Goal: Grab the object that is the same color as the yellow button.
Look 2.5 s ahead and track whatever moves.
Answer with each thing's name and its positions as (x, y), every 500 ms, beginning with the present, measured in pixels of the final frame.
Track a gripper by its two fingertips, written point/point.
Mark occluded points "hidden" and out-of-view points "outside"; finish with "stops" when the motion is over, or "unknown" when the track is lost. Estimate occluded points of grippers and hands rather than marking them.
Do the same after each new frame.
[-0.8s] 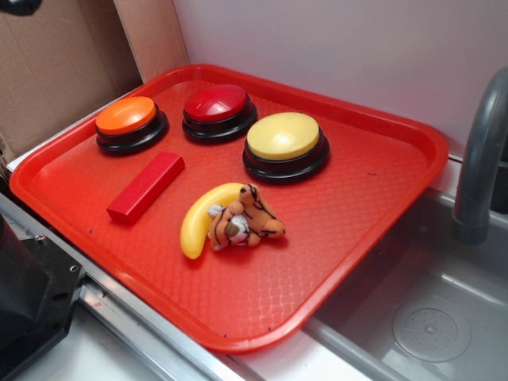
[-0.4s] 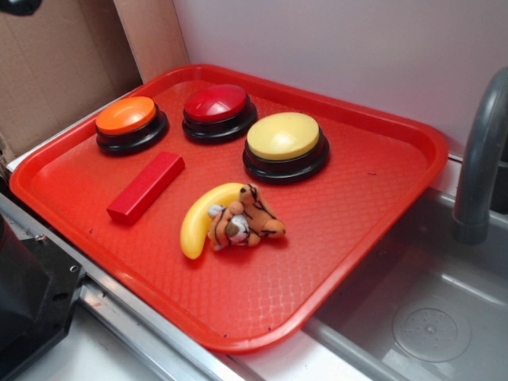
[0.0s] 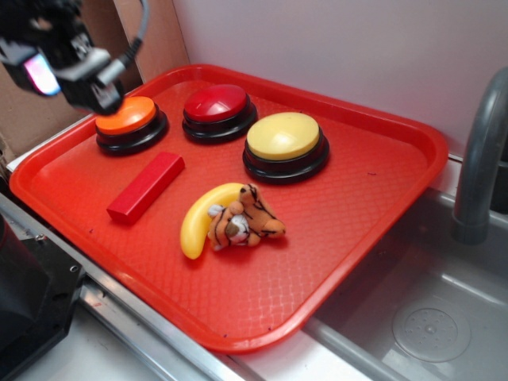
yellow toy banana: (204, 214) (202, 211) (204, 211) (207, 210) (190, 186) (145, 76)
plush tiger toy: (245, 221) (247, 224) (258, 230) (276, 239) (270, 240) (268, 240)
robot's right gripper: (56, 93)/(104, 105) (134, 177)/(190, 183) (185, 215)/(241, 226) (212, 222)/(257, 232) (185, 187)/(220, 200) (129, 56)/(164, 57)

